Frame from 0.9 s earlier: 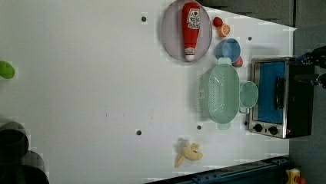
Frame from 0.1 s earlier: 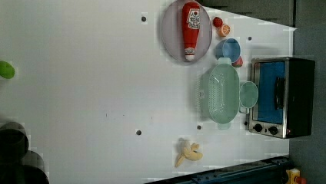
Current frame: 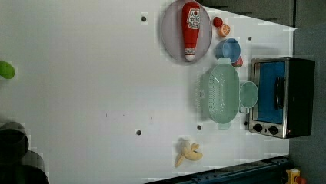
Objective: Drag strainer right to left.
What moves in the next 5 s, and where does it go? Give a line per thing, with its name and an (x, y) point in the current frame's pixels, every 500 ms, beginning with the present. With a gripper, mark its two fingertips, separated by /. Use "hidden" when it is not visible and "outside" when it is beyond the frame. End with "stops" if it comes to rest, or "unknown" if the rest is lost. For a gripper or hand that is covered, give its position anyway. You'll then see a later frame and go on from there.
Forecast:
green plastic strainer: (220, 94) (220, 94) (220, 94) (220, 94) (219, 94) (216, 94) (205, 96) (191, 101) (181, 103) (169, 98) (154, 99)
black robot gripper: outside outside (225, 93)/(230, 113) (216, 86)/(218, 107) (208, 88)/(208, 110) (205, 85)/(205, 108) (193, 87)/(192, 112) (177, 93)/(178, 119) (165, 94)/(166, 120) (153, 86)/(153, 114) (136, 86)/(135, 114)

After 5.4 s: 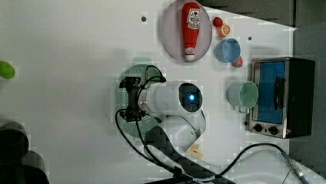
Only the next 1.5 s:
black robot gripper: (120, 85)/(120, 114) (153, 87)/(159, 117) (187, 89)/(197, 120) (205, 89)/(219, 121)

